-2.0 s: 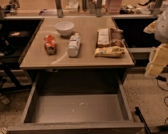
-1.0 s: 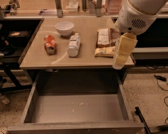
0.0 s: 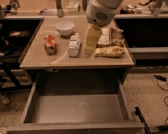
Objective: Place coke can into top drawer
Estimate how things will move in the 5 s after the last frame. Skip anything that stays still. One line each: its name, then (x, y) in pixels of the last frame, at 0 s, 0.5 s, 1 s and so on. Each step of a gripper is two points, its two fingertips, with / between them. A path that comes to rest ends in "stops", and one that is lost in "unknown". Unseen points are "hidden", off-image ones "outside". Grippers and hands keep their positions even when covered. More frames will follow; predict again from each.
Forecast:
yellow two-finger gripper: (86, 57)/(88, 19) (72, 53)/(75, 18) (67, 52)/(71, 18) (50, 50)/(59, 22) (45, 50)/(55, 23) (39, 49)/(53, 28) (36, 49)/(54, 32) (38, 49)/(57, 34) (39, 50)/(59, 36) (41, 50)/(58, 38) (43, 51)/(57, 41)

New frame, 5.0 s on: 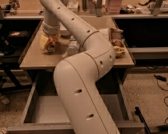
red coke can: (51, 43) (48, 41) (47, 42) (47, 39) (49, 37) (49, 40) (49, 42) (49, 44) (49, 51) (50, 58) (53, 62)
yellow two-finger gripper: (43, 51)/(57, 41) (47, 49)/(53, 41) (45, 50)/(52, 41) (46, 48)/(52, 40) (48, 47)/(54, 38) (48, 50)/(54, 41) (48, 51)/(54, 42) (47, 54)/(54, 45) (45, 62)/(53, 52) (47, 69)/(55, 58) (49, 73)/(57, 63)

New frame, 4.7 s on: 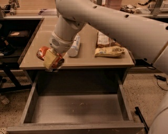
red coke can: (50, 58) (55, 63) (61, 73) (66, 78) (70, 87) (73, 96) (76, 101) (79, 104) stops
yellow two-finger gripper: (47, 69)/(55, 58) (51, 76)/(58, 65) (56, 85)/(64, 74) (60, 90)/(69, 79) (64, 97)/(73, 88) (68, 106)/(76, 97) (70, 111)/(79, 102) (73, 113)/(82, 105) (74, 112)/(82, 104) (73, 112)/(83, 104) (71, 111)/(85, 102)

